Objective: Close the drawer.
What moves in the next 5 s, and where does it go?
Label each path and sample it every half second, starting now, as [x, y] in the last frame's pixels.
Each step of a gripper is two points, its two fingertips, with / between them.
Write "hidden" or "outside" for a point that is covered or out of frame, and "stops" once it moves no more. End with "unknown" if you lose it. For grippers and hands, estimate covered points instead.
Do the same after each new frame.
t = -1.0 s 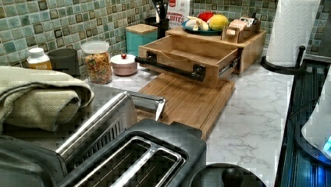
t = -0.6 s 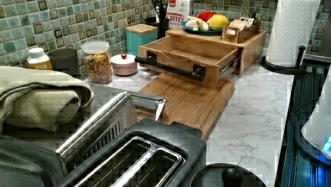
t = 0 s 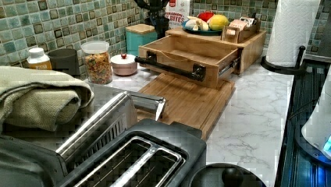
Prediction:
wooden drawer with black handle: [189, 60] [189, 60] [189, 60] [190, 60] [191, 59] [196, 56] [206, 50] [210, 48] stops
black robot gripper: [160, 38]/[163, 38] [154, 51]/[157, 51] [159, 67]/[162, 67] [161, 72]/[165, 72] [164, 69]/[168, 69] [172, 62]/[176, 62] [188, 53]/[191, 53] [195, 49]/[199, 49] [197, 48]/[200, 48] [199, 47]/[202, 47] [200, 46]/[203, 46]

